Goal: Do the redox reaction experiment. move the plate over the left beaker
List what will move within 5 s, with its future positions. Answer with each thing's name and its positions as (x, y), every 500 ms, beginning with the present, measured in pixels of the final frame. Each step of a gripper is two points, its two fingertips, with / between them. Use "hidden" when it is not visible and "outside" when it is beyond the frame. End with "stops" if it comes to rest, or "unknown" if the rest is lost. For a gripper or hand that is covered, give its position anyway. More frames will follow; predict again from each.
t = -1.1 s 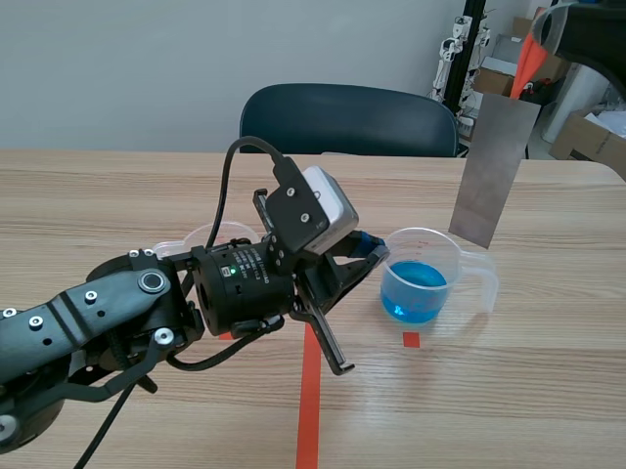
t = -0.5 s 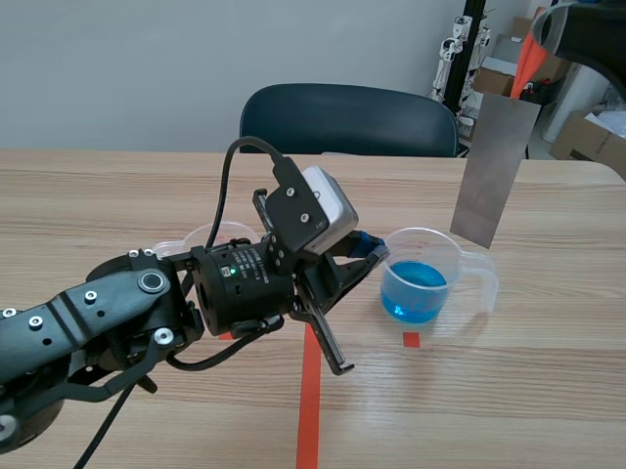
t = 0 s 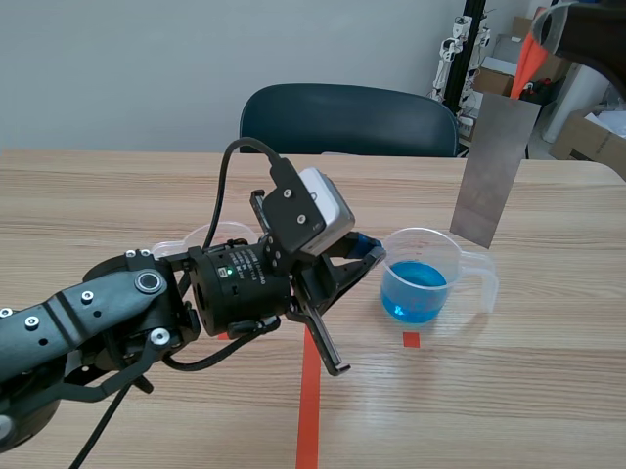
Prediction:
metal plate with orange ribbon: (491, 169) (475, 148) (460, 128) (434, 111) (364, 105) (279, 110) (216, 131) (195, 139) (173, 148) (181, 159) (179, 156)
robot's left gripper: (372, 264)/(372, 264) (307, 284)/(307, 284) (228, 345)/(228, 345) (135, 417)/(135, 417) (83, 421)/(83, 421) (90, 408)/(118, 426) (61, 385)/(124, 416) (62, 384)/(135, 419) stops
robot's right gripper: (552, 23)/(553, 22) (549, 31)/(550, 30) (529, 21)/(531, 20) outside outside outside outside outside outside (152, 5)/(154, 5) outside

